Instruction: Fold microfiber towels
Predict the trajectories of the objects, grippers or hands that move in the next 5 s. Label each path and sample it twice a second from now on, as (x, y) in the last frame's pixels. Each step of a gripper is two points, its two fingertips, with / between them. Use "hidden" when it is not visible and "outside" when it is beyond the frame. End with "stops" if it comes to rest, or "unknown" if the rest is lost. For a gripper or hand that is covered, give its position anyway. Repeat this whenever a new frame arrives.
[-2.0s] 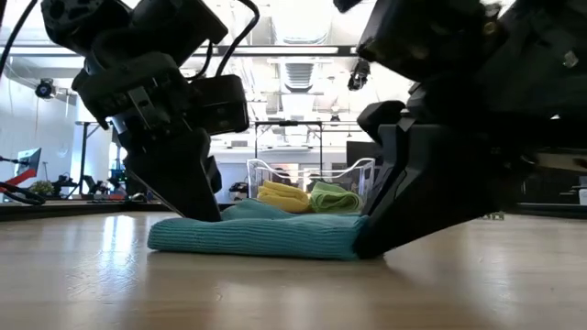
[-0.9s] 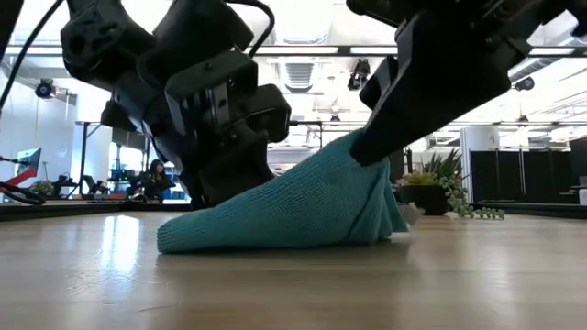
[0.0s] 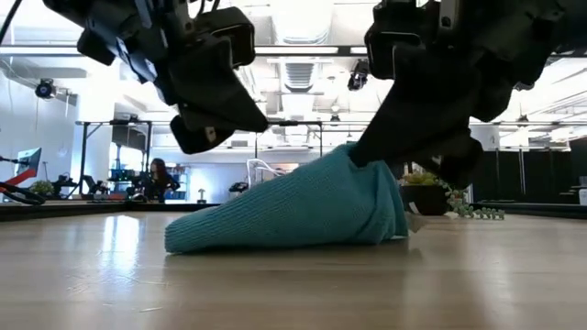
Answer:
teal microfiber towel: (301, 209) (305, 191) (301, 191) (313, 193) (329, 197) (343, 201) (350, 205) (355, 207) (363, 202) (373, 193) (384, 190)
robot's left gripper: (263, 126)/(263, 126) (278, 152)/(278, 152) (270, 237)/(270, 237) (247, 208)/(247, 208) (219, 186)/(219, 186) (266, 160)/(266, 160) (307, 168)/(307, 168) (252, 175)/(252, 175) (285, 173)/(283, 154) (296, 198)/(299, 190) (315, 132)/(315, 131)
robot's right gripper: (353, 165)/(353, 165) (347, 137)/(347, 138) (352, 140)/(352, 140) (357, 155)/(357, 155) (375, 174)/(375, 174) (391, 182)/(391, 182) (397, 186)/(397, 186) (403, 187)/(403, 187) (411, 184)/(411, 184) (414, 185)/(414, 185) (444, 170)/(444, 170)

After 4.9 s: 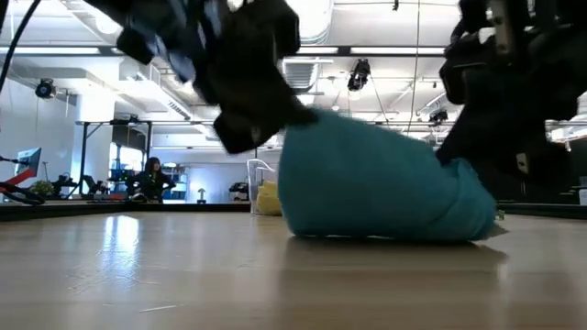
teal microfiber towel: (381, 185) (400, 207) (428, 199) (447, 191) (480, 200) (516, 214) (523, 215) (523, 214) (521, 214) (510, 211) (475, 211)
robot's left gripper: (312, 130)/(312, 130) (313, 193)/(313, 193) (353, 161)/(353, 161) (365, 147)/(365, 147) (400, 162)/(400, 162) (432, 206)/(432, 206) (439, 192)/(440, 191) (443, 165)/(458, 142) (452, 191)/(468, 177) (435, 228)/(450, 221) (383, 277)/(401, 271)
robot's right gripper: (437, 166)/(437, 166) (457, 185)/(457, 185) (487, 192)/(487, 192) (530, 175)/(530, 175) (564, 201)/(564, 201) outside outside outside outside (580, 219)/(583, 221) (532, 130)/(537, 147)

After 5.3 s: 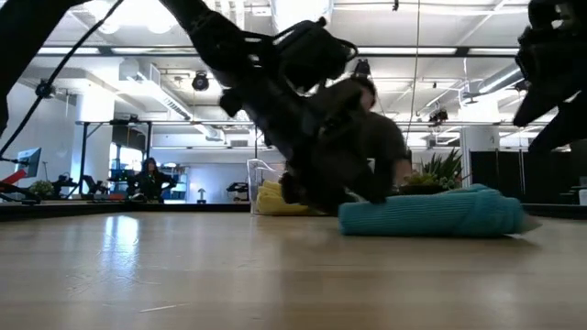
teal microfiber towel: (433, 214) (343, 213) (306, 213) (309, 214) (311, 214) (311, 214) (314, 214) (321, 212) stops
robot's left gripper: (340, 282)/(357, 273) (265, 227)/(279, 214) (299, 179)/(311, 163) (304, 211)/(306, 208) (298, 165)/(301, 153) (227, 210)/(233, 198) (235, 226)/(245, 220) (268, 237)/(279, 227) (251, 231)/(258, 220) (284, 213)/(296, 195) (288, 221)/(301, 202)
robot's right gripper: (517, 128)/(531, 151) (435, 72)/(436, 105) (334, 148)/(339, 154) (351, 194)/(352, 194) (374, 163)/(376, 165) (380, 148)/(392, 166) (379, 214)/(385, 219) (369, 221)/(374, 224) (381, 181)/(389, 187) (372, 193)/(399, 219) (350, 192)/(383, 228)

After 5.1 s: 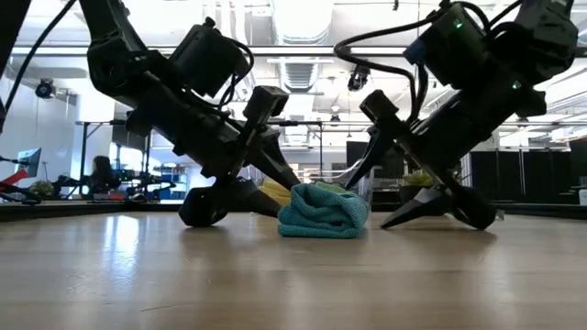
teal microfiber towel: (323, 212) (323, 212) (317, 212) (311, 213) (318, 210) (315, 211) (313, 202) (297, 162) (284, 136) (277, 148) (274, 169)
robot's left gripper: (288, 221)/(301, 202) (287, 222)/(300, 202) (286, 222)/(300, 203) (280, 229)/(294, 210) (276, 236)/(290, 218) (272, 239)/(286, 222) (227, 223)/(239, 208) (169, 215)/(180, 200) (172, 215)/(182, 199) (177, 214)/(188, 199) (178, 214)/(189, 200)
robot's right gripper: (348, 194)/(381, 230) (340, 196)/(371, 229) (316, 203)/(346, 233) (315, 202)/(337, 225) (301, 183)/(316, 204) (309, 199)/(311, 202) (307, 182)/(307, 183) (299, 135)/(299, 136) (285, 104)/(285, 104) (268, 125)/(268, 125) (284, 162)/(284, 162)

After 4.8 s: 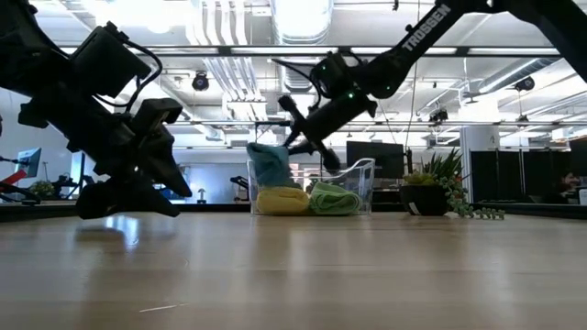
teal microfiber towel: (272, 168) (276, 171) (280, 175) (285, 179) (291, 182) (296, 184) stops
robot's left gripper: (176, 215)/(188, 200) (178, 214)/(189, 199) (179, 213)/(190, 198) (178, 214)/(190, 200) (184, 216)/(195, 201) (192, 218)/(203, 202) (197, 212)/(208, 196) (203, 208)/(214, 191) stops
robot's right gripper: (276, 154)/(276, 155) (290, 174)/(290, 174) (279, 181)/(279, 181) (287, 171)/(294, 175) (290, 166)/(304, 173) (300, 152)/(305, 156) (293, 181)/(294, 183) (284, 150)/(285, 152) (293, 179)/(294, 180) (290, 176)/(292, 179) (278, 176)/(280, 178)

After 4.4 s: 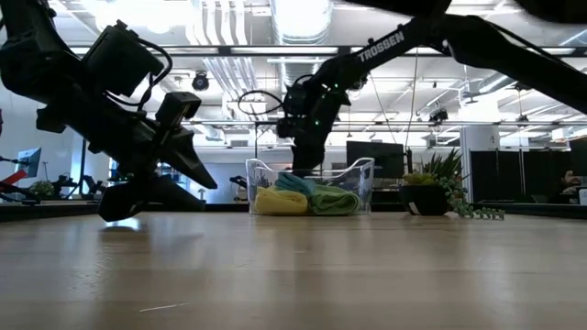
robot's left gripper: (203, 208)/(214, 192) (203, 208)/(214, 192) (202, 209)/(213, 192) (201, 209)/(212, 193) (208, 197)/(216, 180) (224, 170)/(228, 150) (222, 169)/(226, 149) (224, 168)/(230, 146) (226, 162)/(232, 139) stops
robot's right gripper: (292, 181)/(294, 183) (278, 185)/(279, 186) (292, 159)/(296, 161) (293, 178)/(298, 179) (335, 72)/(337, 81) outside outside outside outside outside outside

